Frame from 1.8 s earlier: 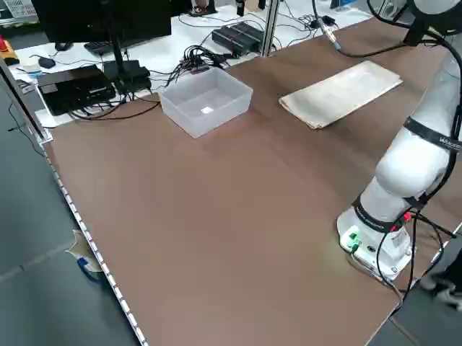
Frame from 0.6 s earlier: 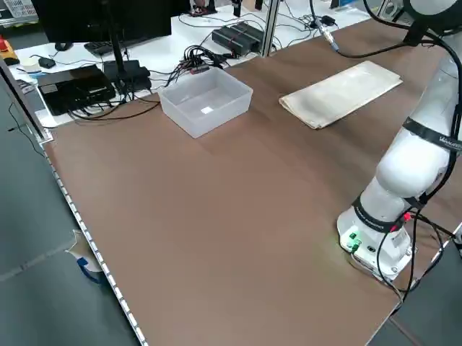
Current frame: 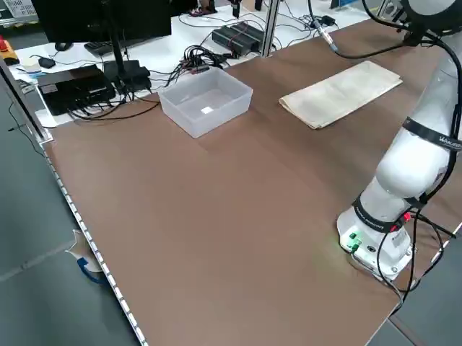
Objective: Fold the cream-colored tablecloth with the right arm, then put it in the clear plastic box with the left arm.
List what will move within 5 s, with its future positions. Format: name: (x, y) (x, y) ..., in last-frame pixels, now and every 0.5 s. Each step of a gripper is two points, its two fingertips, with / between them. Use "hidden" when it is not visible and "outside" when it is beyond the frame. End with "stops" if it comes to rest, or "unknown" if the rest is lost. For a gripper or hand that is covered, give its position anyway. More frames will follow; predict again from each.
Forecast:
cream-colored tablecloth: (340, 94) (340, 94) (340, 94) (340, 94) (340, 94) (339, 93) (340, 91) (343, 87) (344, 84) (344, 82) (341, 82)
right gripper: (406, 45)/(414, 45) (396, 53)/(404, 54) (386, 62)/(394, 63) (378, 69)/(385, 70) (377, 71)/(381, 70) (374, 70)/(377, 68) (373, 63)/(376, 62) (373, 55)/(376, 53) (370, 48)/(372, 47) (365, 42)/(368, 41) (358, 42)/(361, 41)

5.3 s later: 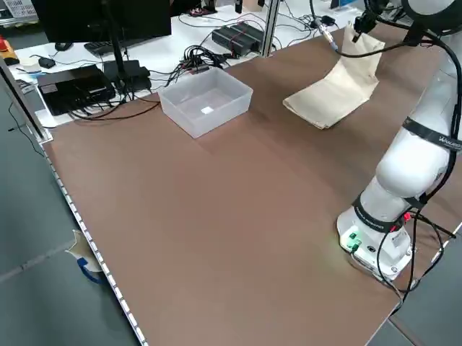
cream-colored tablecloth: (339, 82) (335, 85) (331, 87) (328, 90) (327, 93) (326, 95) (325, 97) (324, 99) (321, 102) stops
left gripper: (239, 13)/(261, 6) (240, 14)/(262, 7) (241, 15)/(263, 7) (241, 15)/(263, 8) (241, 15)/(263, 9) (241, 15)/(263, 8) (241, 14)/(263, 7) (241, 13)/(263, 6) (241, 12)/(263, 6) (253, 32)/(274, 24) (268, 56)/(288, 46)
right gripper: (354, 42)/(357, 40) (345, 47)/(348, 45) (338, 52)/(340, 51) (333, 62)/(336, 60) (331, 69)/(334, 68) (331, 75)/(334, 73) (331, 78)/(334, 77) (330, 79)/(334, 79) (325, 69)/(336, 76) outside outside

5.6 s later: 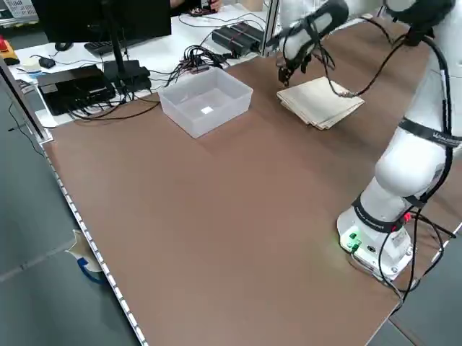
cream-colored tablecloth: (320, 102) (320, 102) (320, 102) (321, 102) (322, 102) (323, 102) (324, 105) (316, 112) (309, 118) (307, 116) (312, 116)
left gripper: (286, 86)/(305, 73) (284, 97)/(303, 84) (283, 107)/(300, 94) (284, 110)/(297, 100) (286, 107)/(294, 101) (290, 103)/(294, 99) (293, 97)/(296, 95) (287, 98)/(290, 95) (284, 98)/(286, 95) (291, 94)/(293, 92) (302, 97)/(304, 94)

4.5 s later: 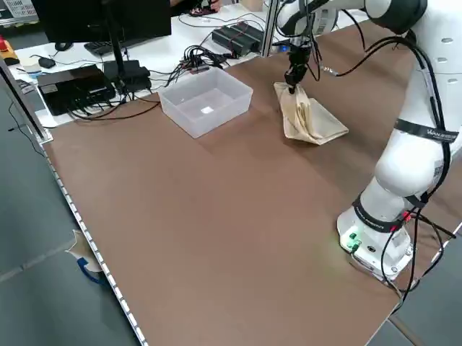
cream-colored tablecloth: (307, 116) (312, 116) (314, 115) stops
left gripper: (291, 94)/(293, 92) (302, 97)/(304, 94) (307, 95)/(312, 93) (308, 91)/(316, 88) (306, 88)/(317, 84) (297, 88)/(311, 81) (289, 87)/(305, 77) (286, 98)/(301, 87) (283, 109)/(298, 97) (282, 116)/(296, 103) (283, 117)/(298, 104)

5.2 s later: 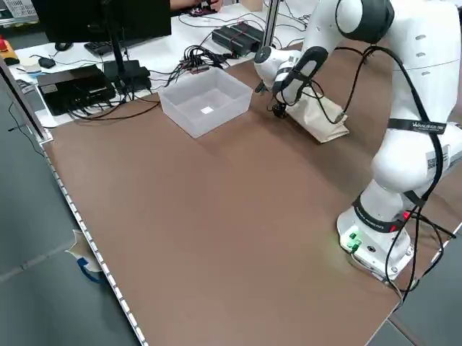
cream-colored tablecloth: (315, 113) (316, 112) (317, 111) (319, 112) (321, 112) (324, 112) (327, 112) (324, 113) (309, 107) (286, 98) (264, 88)
left gripper: (284, 118)/(298, 105) (286, 115)/(300, 102) (287, 113)/(302, 100) (290, 112)/(304, 100) (292, 112)/(305, 99) (296, 110)/(305, 101) (300, 108)/(305, 103) (300, 100)/(303, 97) (292, 86)/(294, 84) (279, 71)/(282, 68) (267, 55)/(270, 53)

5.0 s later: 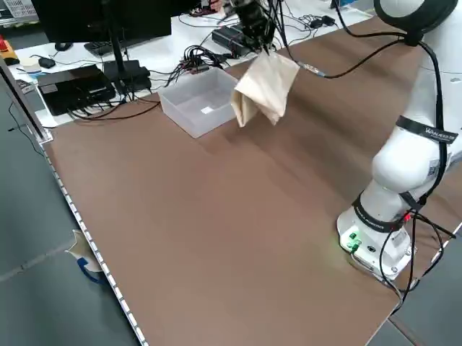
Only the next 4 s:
cream-colored tablecloth: (264, 88) (224, 88) (217, 92) (209, 95) (206, 94) (203, 92) stops
left gripper: (267, 55)/(270, 53) (232, 57)/(235, 55) (222, 64)/(225, 62) (212, 71)/(215, 69) (208, 70)/(211, 68) (205, 68)/(208, 66) (207, 57)/(215, 54) (213, 40)/(228, 35) (218, 23)/(241, 16)

